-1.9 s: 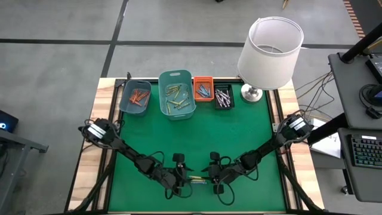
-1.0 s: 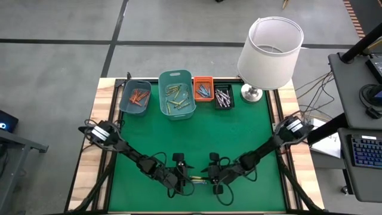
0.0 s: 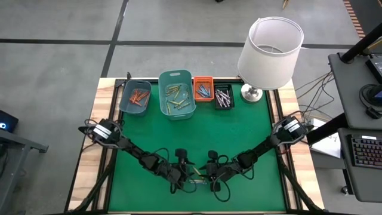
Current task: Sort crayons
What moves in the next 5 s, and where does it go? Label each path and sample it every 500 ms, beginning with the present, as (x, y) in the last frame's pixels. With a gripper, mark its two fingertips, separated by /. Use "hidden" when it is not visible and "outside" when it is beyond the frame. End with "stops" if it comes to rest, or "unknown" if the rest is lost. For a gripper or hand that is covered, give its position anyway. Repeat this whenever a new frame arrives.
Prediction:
yellow crayon: (197, 171) (198, 172) (196, 161) (190, 143) hidden hidden hidden hidden (173, 93) stops
robot's left gripper: (194, 165)/(193, 173) (196, 168)/(194, 172) (194, 165)/(194, 165) (183, 121)/(183, 121) (172, 89)/(172, 89) (172, 88)/(172, 88) (172, 85)/(173, 88) (185, 99)/(186, 103) (186, 142)/(188, 147) (184, 166)/(185, 171) (179, 176)/(180, 180)
robot's right gripper: (199, 175)/(199, 170) (199, 175)/(199, 170) (201, 172)/(201, 167) (206, 165)/(206, 160) (206, 161)/(206, 156) (206, 159)/(206, 155) (206, 159)/(206, 155) (206, 162)/(206, 158) (206, 170)/(206, 166) (202, 180)/(202, 176) (202, 182)/(202, 179)

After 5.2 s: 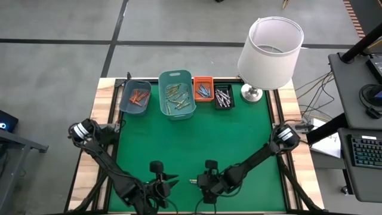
yellow crayon: (198, 180) (198, 180) (198, 180) (198, 180) (197, 175) (197, 170) (194, 155) (181, 130) (180, 119) (179, 108) (180, 106)
blue crayon: (199, 183) (199, 183) (199, 183) (199, 184) (198, 190) (198, 195) stops
robot's left gripper: (178, 176)/(178, 179) (176, 171)/(177, 174) (176, 168)/(177, 171) (177, 168)/(178, 172) (177, 168)/(178, 171) (179, 169)/(180, 173) (177, 164)/(178, 167) (166, 144)/(168, 147) (160, 136)/(163, 138) stops
robot's right gripper: (201, 183)/(201, 179) (200, 180)/(200, 174) (200, 181)/(200, 175) (200, 181)/(201, 175) (200, 179)/(201, 174) (198, 171)/(198, 171) (198, 158)/(198, 158) (182, 125)/(182, 125) (180, 98)/(180, 98) (179, 101)/(179, 101) (176, 104)/(178, 100)

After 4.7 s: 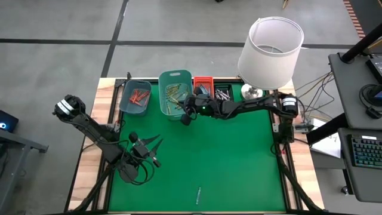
blue crayon: (198, 195) (198, 195) (198, 195) (198, 195) (198, 195) hidden hidden hidden hidden (189, 168) (178, 156)
robot's left gripper: (160, 135)/(163, 138) (161, 136)/(163, 139) (174, 157)/(174, 160) (183, 183)/(185, 186) (185, 189)/(188, 191) (192, 189)/(199, 195) (194, 186)/(200, 192) (195, 186)/(200, 191) (196, 183)/(196, 183) (191, 168)/(191, 168) (178, 150)/(178, 150)
robot's right gripper: (178, 103)/(178, 102) (174, 106)/(177, 101) (195, 144)/(196, 137) (225, 186)/(224, 180) (241, 190)/(240, 183) (244, 193)/(243, 187) (244, 193)/(243, 187) (244, 191)/(243, 185) (241, 187)/(240, 181) (227, 182)/(226, 177) (212, 175)/(211, 169)

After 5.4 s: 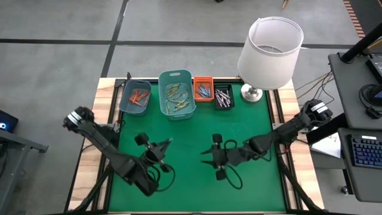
blue crayon: (167, 143) (166, 138) (166, 132) (175, 135) (185, 137) (191, 137) (192, 137) (196, 121) hidden hidden hidden
robot's left gripper: (170, 140)/(170, 140) (152, 106)/(152, 106) (172, 130)/(172, 130) (176, 134)/(176, 134) (188, 136)/(188, 136) (193, 136)/(193, 136) (193, 136)/(194, 138) (184, 128)/(185, 136) (162, 114)/(163, 121) (158, 112)/(160, 119) (157, 110)/(160, 117)
robot's right gripper: (201, 162)/(201, 156) (195, 135)/(196, 130) (194, 142)/(194, 137) (189, 139)/(189, 134) (189, 143)/(189, 134) (189, 145)/(189, 136) (189, 140)/(189, 140) (193, 124)/(193, 124) (197, 93)/(197, 93) (201, 89)/(202, 88) (199, 91)/(200, 89)

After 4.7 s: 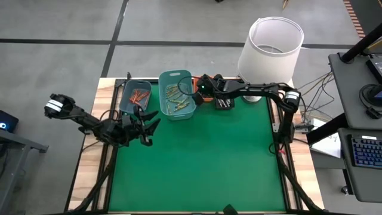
robot's left gripper: (158, 112)/(160, 118) (159, 113)/(160, 119) (170, 123)/(171, 126) (155, 118)/(155, 119) (144, 111)/(144, 111) (139, 107)/(139, 107) (146, 114)/(146, 114) (148, 116)/(148, 116) (146, 110)/(146, 110) (142, 106)/(142, 106) (142, 105)/(142, 105)
robot's right gripper: (201, 88)/(203, 87) (194, 97)/(196, 95) (192, 114)/(193, 112) (210, 110)/(211, 108) (225, 112)/(225, 110) (237, 113)/(238, 111) (244, 115)/(244, 113) (240, 121)/(240, 119) stops

